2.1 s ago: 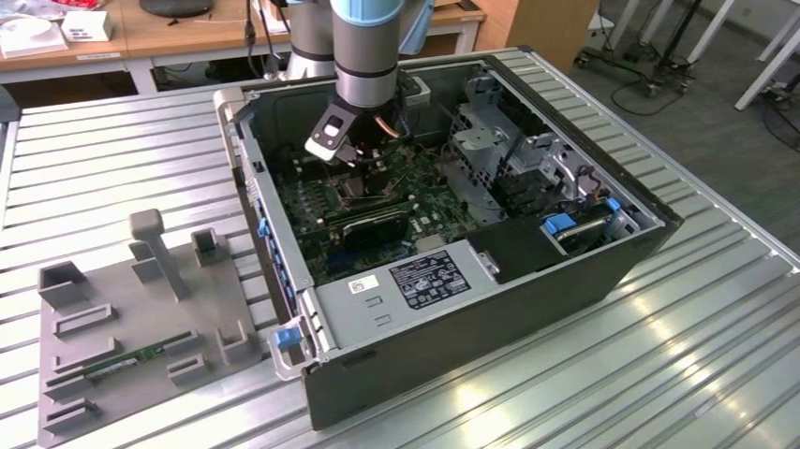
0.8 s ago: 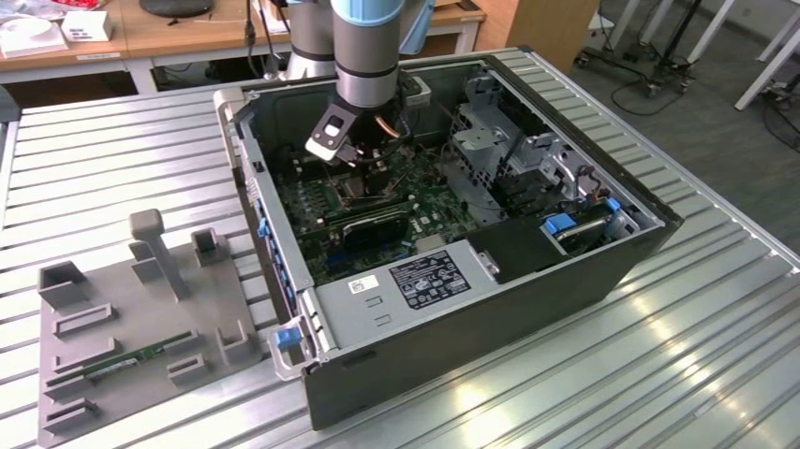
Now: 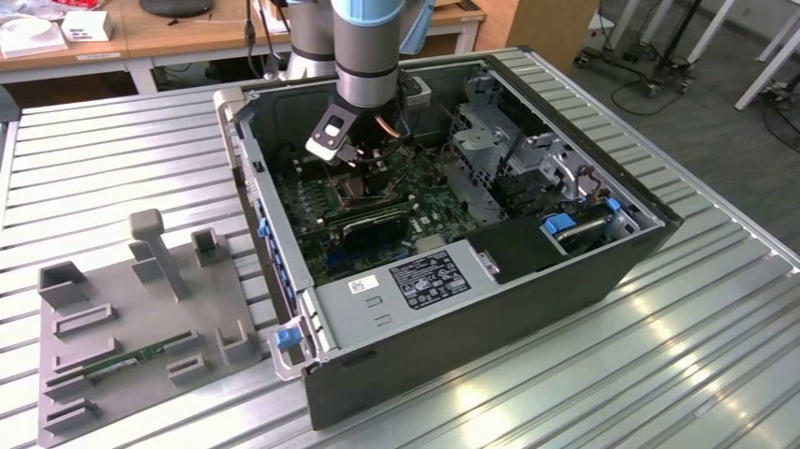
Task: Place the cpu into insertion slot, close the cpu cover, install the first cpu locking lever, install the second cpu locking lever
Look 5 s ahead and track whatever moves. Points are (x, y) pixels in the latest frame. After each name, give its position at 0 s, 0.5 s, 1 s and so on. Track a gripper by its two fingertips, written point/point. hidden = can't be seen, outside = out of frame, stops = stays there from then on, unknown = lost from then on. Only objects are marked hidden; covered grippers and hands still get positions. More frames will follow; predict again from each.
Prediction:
gripper: (372, 202)/(361, 183) (372, 202)/(361, 183) (372, 202)/(361, 183) (372, 203)/(361, 182) (373, 204)/(360, 180) (373, 203)/(360, 179) (373, 200)/(360, 176) (374, 197)/(360, 173) (374, 194)/(360, 170) stops

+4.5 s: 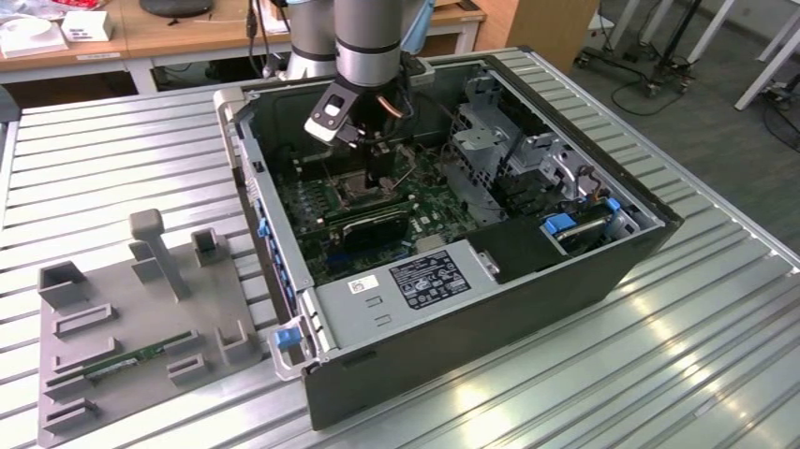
gripper: (374, 191)/(360, 166) (374, 190)/(360, 165) (374, 190)/(360, 165) (374, 190)/(360, 165) (372, 187)/(362, 170) (370, 184)/(364, 175) (367, 179)/(367, 179) stops

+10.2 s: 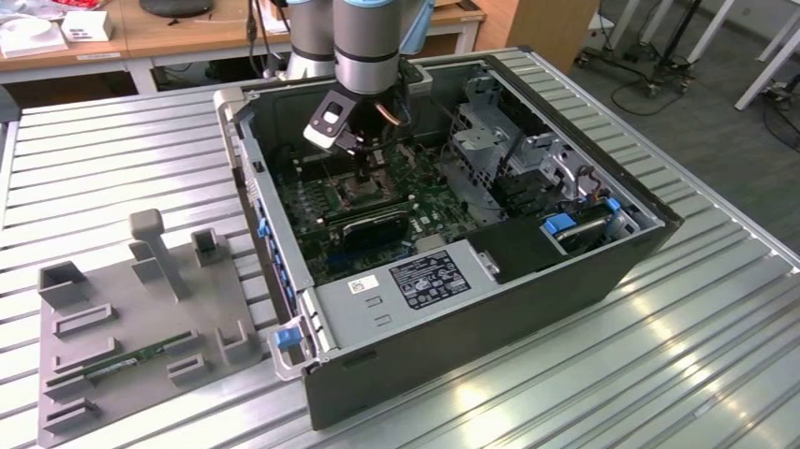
gripper: (365, 185)/(365, 185) (365, 181)/(365, 181) (366, 177)/(365, 176) (366, 174)/(366, 173) (366, 173)/(366, 173) (366, 172)/(366, 171) (366, 171)/(366, 171) (366, 171)/(366, 170) (366, 169)/(366, 169) (366, 166)/(366, 166) (366, 163)/(366, 162)

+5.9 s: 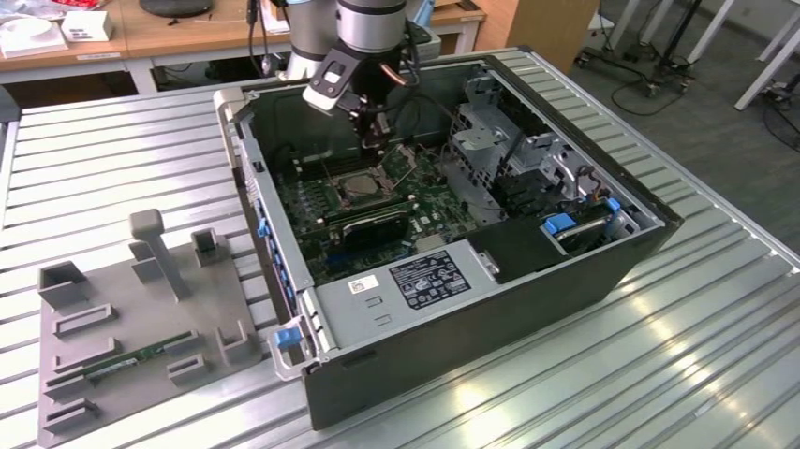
gripper: (368, 162)/(368, 161) (373, 160)/(373, 160) (380, 158)/(380, 158) (391, 156)/(391, 155) (401, 153)/(401, 153) (411, 151)/(411, 150) (417, 149)/(417, 149) (422, 148)/(422, 148) (422, 151)/(422, 151) (422, 155)/(421, 155) (421, 158)/(421, 158)

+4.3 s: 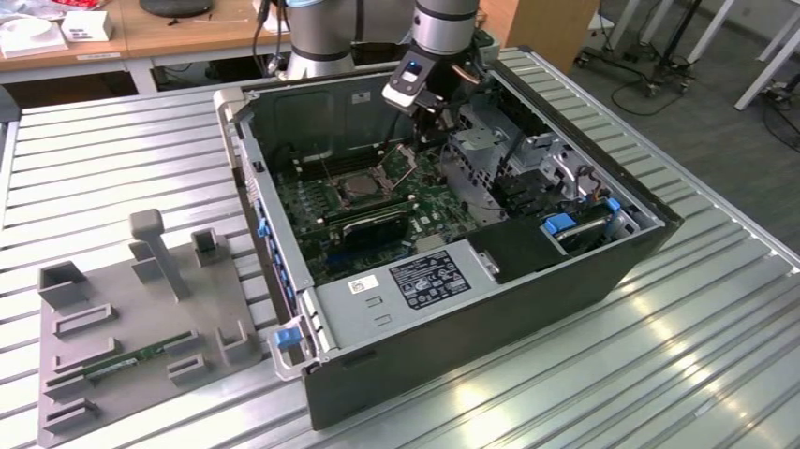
metal CPU socket cover: (398, 166) (398, 166) (398, 166) (398, 166) (396, 165) (392, 163) (386, 163) (380, 165) (374, 171) (368, 177) (362, 183)
gripper: (422, 154)/(422, 153) (421, 157)/(421, 157) (421, 159)/(421, 158) (419, 159)/(419, 159) (415, 161)/(415, 160) (408, 163)/(408, 162) (399, 165)/(399, 165) (390, 168)/(389, 167) (380, 170)/(380, 170) stops

